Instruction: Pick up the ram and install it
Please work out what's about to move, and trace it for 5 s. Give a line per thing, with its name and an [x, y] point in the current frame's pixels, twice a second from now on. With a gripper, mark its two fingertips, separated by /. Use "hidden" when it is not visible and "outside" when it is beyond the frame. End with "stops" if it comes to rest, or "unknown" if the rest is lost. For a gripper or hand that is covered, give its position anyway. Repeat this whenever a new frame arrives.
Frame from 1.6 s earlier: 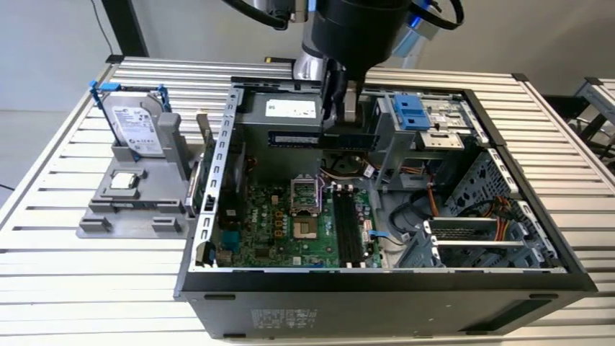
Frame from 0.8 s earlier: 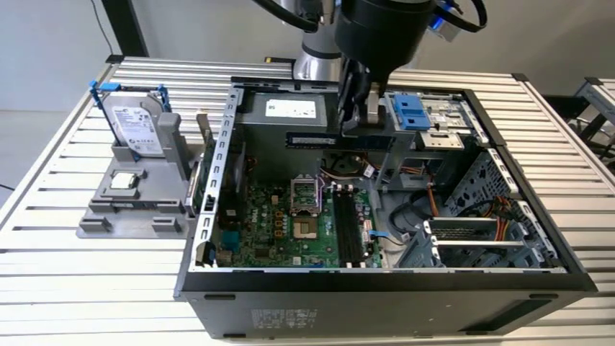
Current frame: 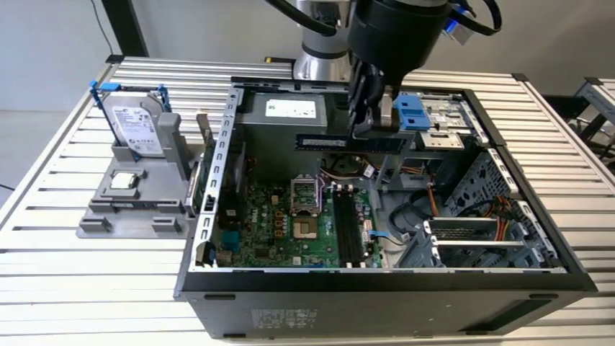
RAM module: [350, 144] [356, 144] [362, 145] [369, 145] [374, 145] stops
gripper: [353, 145]/[353, 145] [357, 145]/[357, 145] [368, 145]/[368, 145] [375, 146]/[375, 146] stops

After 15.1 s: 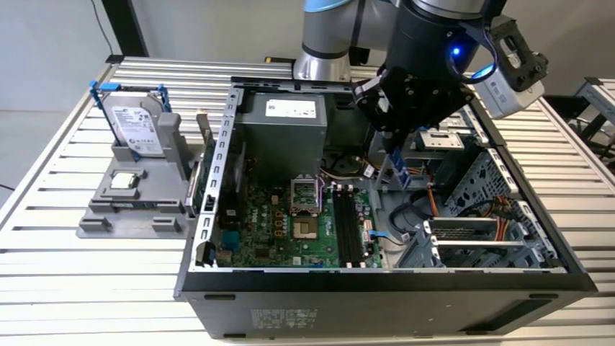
RAM module: [392, 152] [392, 152] [392, 153] [392, 155] [391, 157] [391, 158] [391, 158] [390, 162] [388, 166] [386, 170] [384, 174]
gripper: [391, 147]/[391, 147] [392, 148]/[392, 148] [391, 150]/[391, 150] [391, 153]/[391, 153] [391, 154]/[391, 154] [390, 154]/[390, 154] [390, 154]/[390, 154] [389, 157]/[389, 157] [387, 162]/[387, 162] [387, 164]/[387, 164] [385, 167]/[385, 167]

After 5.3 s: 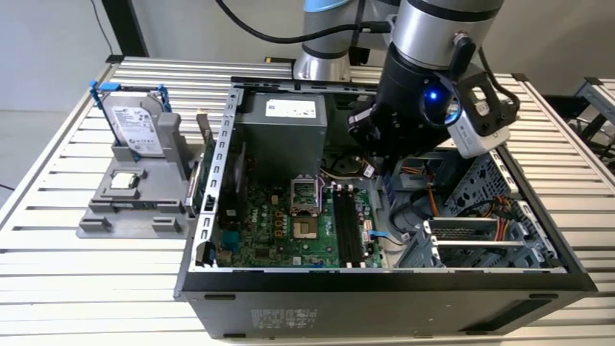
RAM module: [383, 176] [381, 178] [379, 181] [376, 183] [375, 185] [374, 188] [373, 193] [372, 199] [369, 208] [366, 213] [364, 217]
gripper: [384, 170]/[384, 170] [382, 174]/[382, 174] [378, 178]/[378, 178] [375, 180]/[375, 180] [374, 181]/[374, 181] [373, 185]/[373, 185] [371, 189]/[371, 189] [370, 194]/[370, 194] [368, 207]/[368, 207] [366, 212]/[366, 212] [365, 215]/[365, 215]

